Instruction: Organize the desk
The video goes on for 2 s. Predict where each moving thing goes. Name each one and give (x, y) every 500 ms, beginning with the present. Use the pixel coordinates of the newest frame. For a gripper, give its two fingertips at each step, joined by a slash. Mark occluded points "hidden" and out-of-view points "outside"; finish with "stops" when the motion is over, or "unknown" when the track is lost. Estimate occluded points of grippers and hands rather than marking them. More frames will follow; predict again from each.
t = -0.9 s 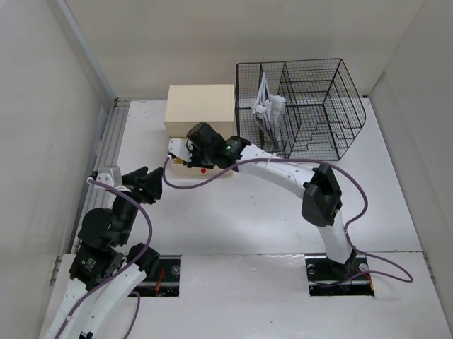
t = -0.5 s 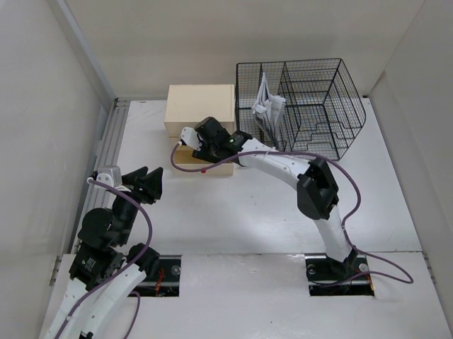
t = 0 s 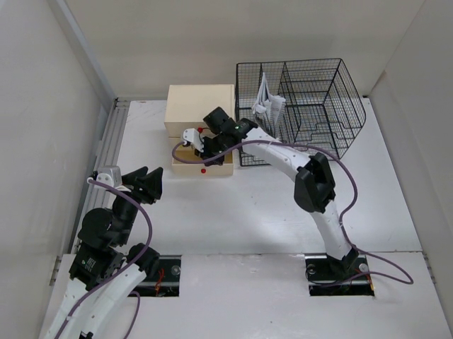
cream drawer with red knob: (202, 160) (202, 158) (202, 151) stops
robot's right gripper: (205, 166)/(205, 166) (213, 174)/(213, 174) (214, 160)/(214, 160) (211, 165)/(213, 157) (244, 109)/(267, 88)

